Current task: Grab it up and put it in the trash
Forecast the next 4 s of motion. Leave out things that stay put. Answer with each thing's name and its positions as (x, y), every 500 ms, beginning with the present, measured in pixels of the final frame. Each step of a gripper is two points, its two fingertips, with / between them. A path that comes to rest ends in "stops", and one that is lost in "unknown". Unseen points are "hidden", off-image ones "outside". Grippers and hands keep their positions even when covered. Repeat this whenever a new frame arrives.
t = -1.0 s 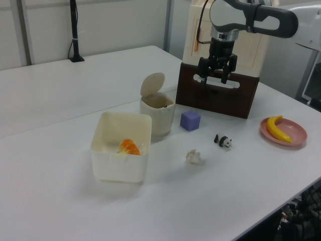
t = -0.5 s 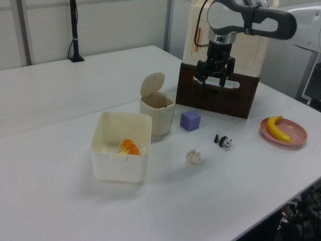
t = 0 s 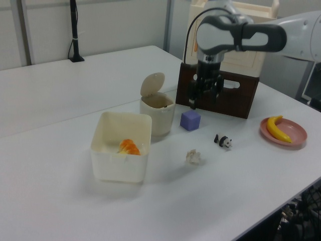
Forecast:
crumpled white paper ball: (193, 157) (193, 157) (193, 157) (192, 158) (188, 149) (178, 115) (169, 87) hidden hidden
black robot gripper: (193, 109)/(214, 103) (189, 137)/(206, 129) (186, 154)/(203, 144) (187, 160)/(198, 152) (187, 153)/(191, 146) (177, 117)/(181, 112) (163, 91)/(172, 87) (163, 95)/(183, 91) (179, 94)/(204, 89)

